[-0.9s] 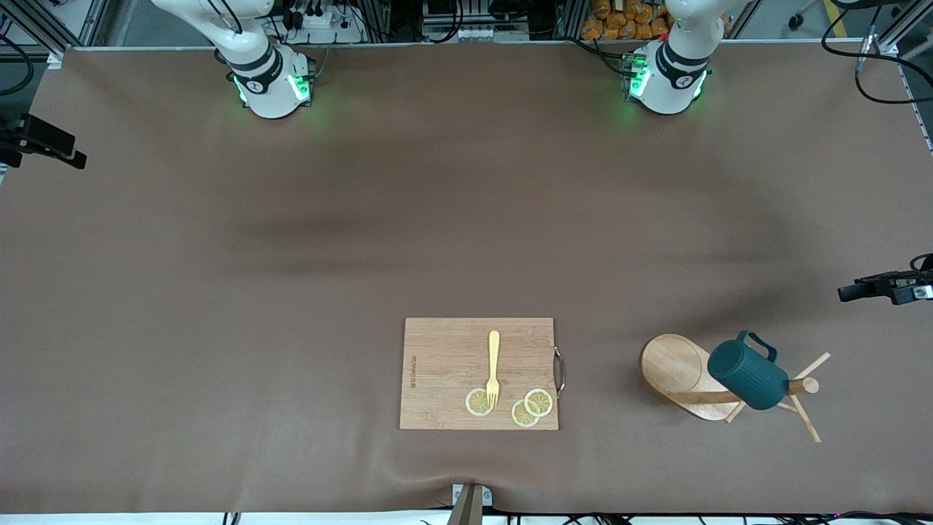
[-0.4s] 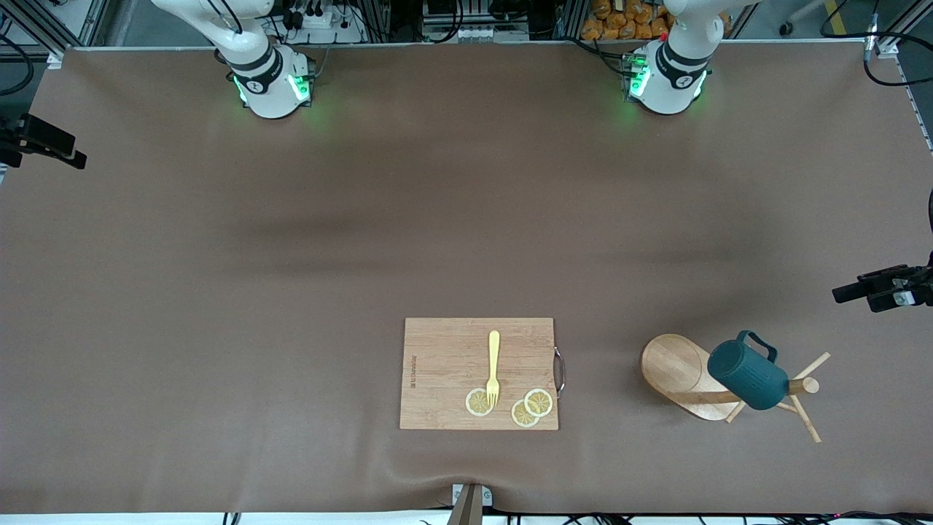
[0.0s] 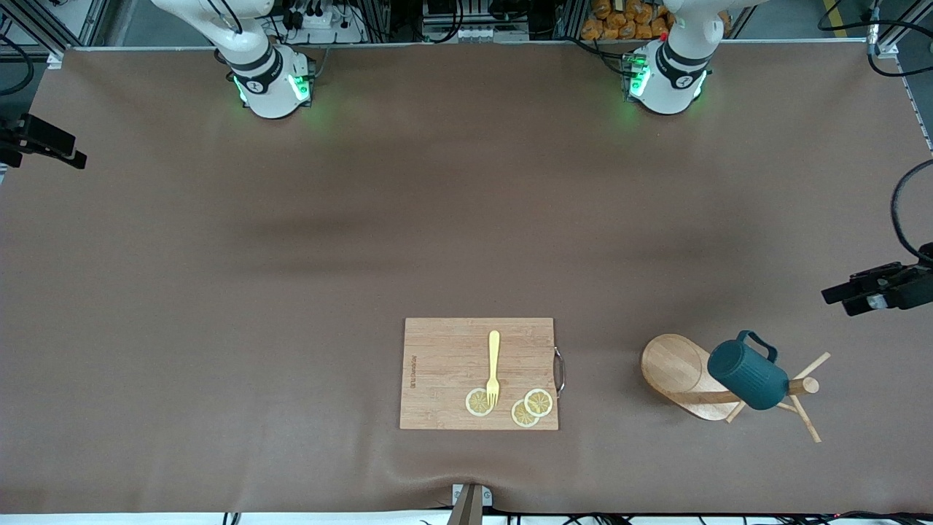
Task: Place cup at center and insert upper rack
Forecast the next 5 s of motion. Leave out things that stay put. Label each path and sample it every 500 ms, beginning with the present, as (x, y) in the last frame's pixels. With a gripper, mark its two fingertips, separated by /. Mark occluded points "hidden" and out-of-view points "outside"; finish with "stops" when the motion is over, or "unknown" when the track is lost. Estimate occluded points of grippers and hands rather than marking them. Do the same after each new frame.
robot's left gripper: (848, 310)/(827, 299) (815, 302)/(812, 288) (792, 285)/(808, 269) (780, 275)/(813, 258) (771, 253)/(821, 240) (778, 213)/(835, 210) (755, 185)/(820, 185) (778, 168)/(844, 165) (784, 173)/(848, 169) (782, 174)/(844, 171) (779, 174)/(841, 170)

